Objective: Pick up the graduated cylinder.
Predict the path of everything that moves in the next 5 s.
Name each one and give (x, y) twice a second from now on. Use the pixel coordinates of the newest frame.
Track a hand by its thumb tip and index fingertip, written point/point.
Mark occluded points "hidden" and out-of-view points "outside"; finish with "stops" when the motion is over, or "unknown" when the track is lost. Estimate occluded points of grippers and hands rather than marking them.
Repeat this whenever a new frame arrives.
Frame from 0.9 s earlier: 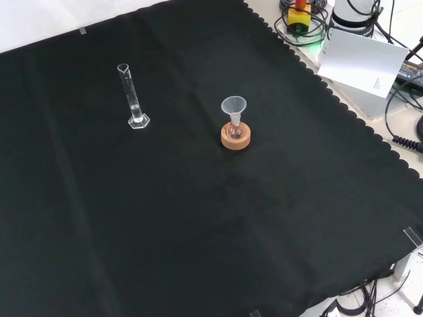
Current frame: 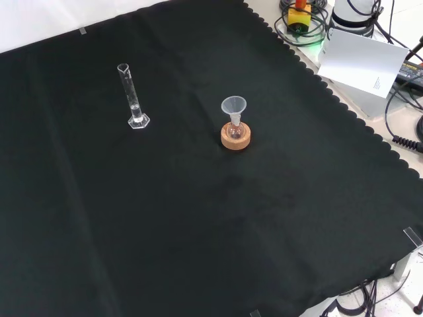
robot hand: outside outside outside (148, 10)/(105, 4) (138, 26)/(94, 20) (132, 40)/(89, 36) (135, 51)/(94, 48) (141, 66)/(102, 65) (141, 77)/(102, 79) (142, 84)/(106, 89) (145, 87)/(111, 93)

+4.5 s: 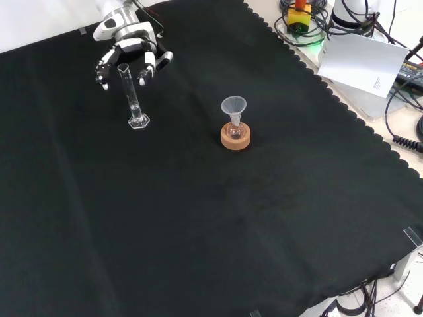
clear glass graduated cylinder: (132, 96) (132, 96) (132, 96) (132, 96) (132, 96) (132, 96) (132, 95) (133, 93) (134, 90) (137, 80) (145, 70)
robot hand: (142, 84)/(106, 89) (145, 87)/(111, 93) (147, 91)/(115, 98) (148, 94)/(119, 101) (147, 97)/(119, 104) (145, 99)/(120, 107) (144, 100)/(122, 106) (142, 100)/(125, 105) (141, 99)/(128, 102) (145, 90)/(132, 93) (153, 81)/(139, 83)

